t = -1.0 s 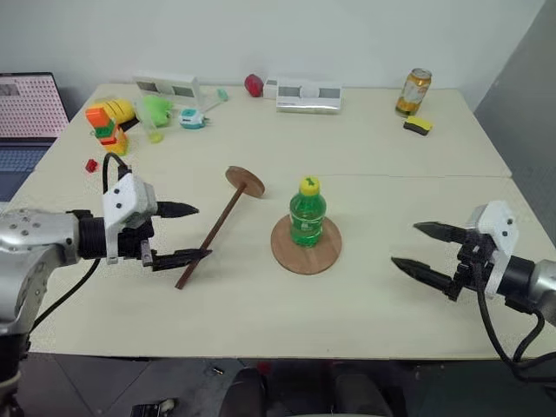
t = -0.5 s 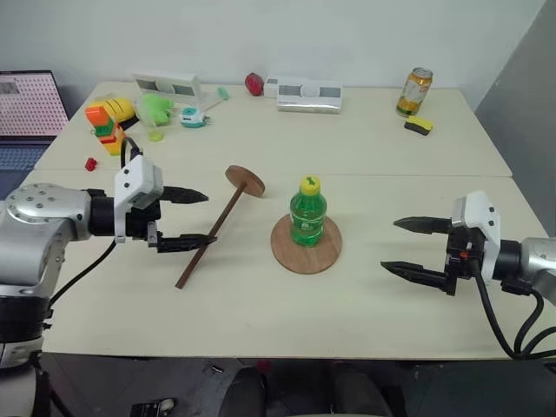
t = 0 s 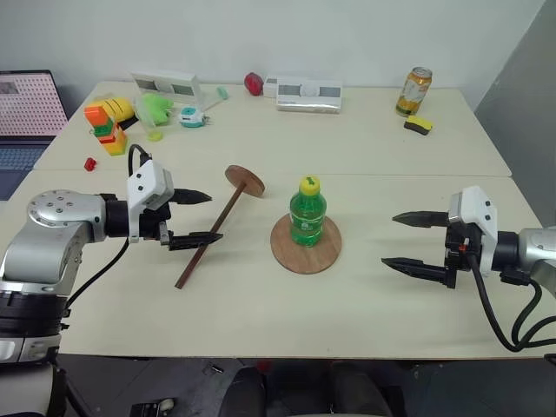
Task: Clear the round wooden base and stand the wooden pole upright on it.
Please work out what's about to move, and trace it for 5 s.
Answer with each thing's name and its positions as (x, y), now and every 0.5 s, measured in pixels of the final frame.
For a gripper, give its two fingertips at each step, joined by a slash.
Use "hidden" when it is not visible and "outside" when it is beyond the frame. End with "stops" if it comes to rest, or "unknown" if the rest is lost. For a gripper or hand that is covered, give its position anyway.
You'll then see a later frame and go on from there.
green plastic bottle with yellow cap: (308, 213) (311, 211) (308, 211) (304, 211) (329, 179) (388, 141) (412, 149) (413, 149) (425, 153) stops
wooden pole with disc top: (225, 215) (228, 214) (225, 214) (221, 215) (218, 215) (215, 216) (208, 219) (210, 218) (219, 215) (217, 214) (221, 180)
left gripper: (212, 199)/(223, 235) (195, 191)/(218, 218) (216, 195)/(229, 227) (241, 198)/(241, 242) (245, 186)/(251, 231) (242, 174)/(257, 212) (242, 174)/(262, 209) (245, 171)/(264, 206) (202, 202)/(224, 225) (211, 216)/(227, 237) (216, 200)/(223, 207)
right gripper: (392, 219)/(381, 260) (387, 212)/(376, 254) (355, 207)/(342, 243) (318, 199)/(302, 230) (336, 169)/(316, 188) (392, 138)/(368, 146) (414, 148)/(391, 155) (435, 176)/(402, 181) (367, 213)/(360, 247) (345, 227)/(345, 269) (341, 225)/(339, 267)

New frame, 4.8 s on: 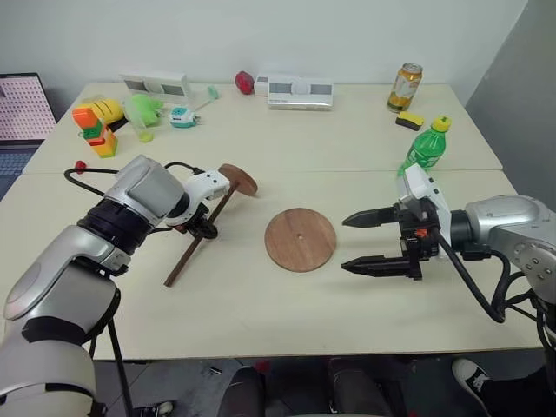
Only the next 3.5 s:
wooden pole with disc top: (216, 213) (228, 131) (272, 82) (297, 133) (311, 154) (311, 158) (306, 161) (307, 161)
left gripper: (209, 227)/(216, 235) (226, 159)/(232, 165) (290, 131)/(295, 137) (309, 172)/(313, 179) (321, 189)/(325, 196) (321, 192)/(325, 199) (313, 202)/(317, 211) (301, 209)/(311, 224)
right gripper: (341, 223)/(341, 266) (341, 228)/(337, 269) (344, 220)/(334, 259) (353, 220)/(341, 257) (358, 222)/(344, 257) (358, 221)/(344, 257) (357, 219)/(342, 255) (356, 218)/(341, 253)

